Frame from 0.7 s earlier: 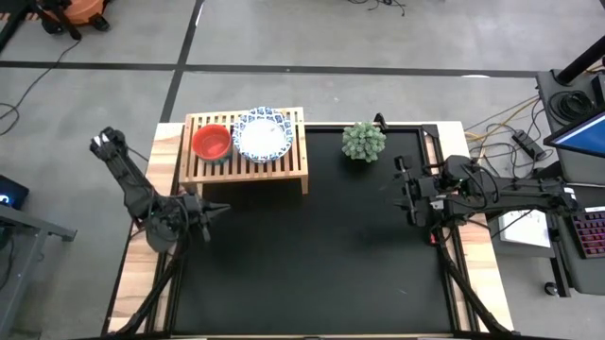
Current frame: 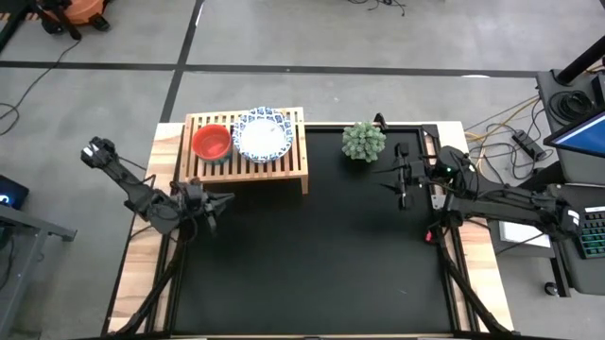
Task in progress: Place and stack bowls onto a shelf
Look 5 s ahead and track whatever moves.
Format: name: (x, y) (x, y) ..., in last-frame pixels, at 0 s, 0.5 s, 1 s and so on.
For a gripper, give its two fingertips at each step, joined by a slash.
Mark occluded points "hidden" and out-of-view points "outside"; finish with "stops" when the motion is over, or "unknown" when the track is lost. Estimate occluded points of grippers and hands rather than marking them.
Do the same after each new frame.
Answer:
left gripper: (235, 196)/(234, 195) (254, 203)/(253, 201) (249, 202)/(248, 200) (241, 210)/(241, 209) (240, 222)/(241, 220) (242, 213)/(242, 211) (243, 208)/(243, 206) stops
right gripper: (373, 172)/(379, 184) (373, 171)/(377, 183) (372, 174)/(378, 186) (372, 178)/(377, 189) (379, 182)/(382, 192) (396, 185)/(400, 197) (404, 190)/(411, 202) (396, 195)/(401, 203) (390, 195)/(392, 201) stops

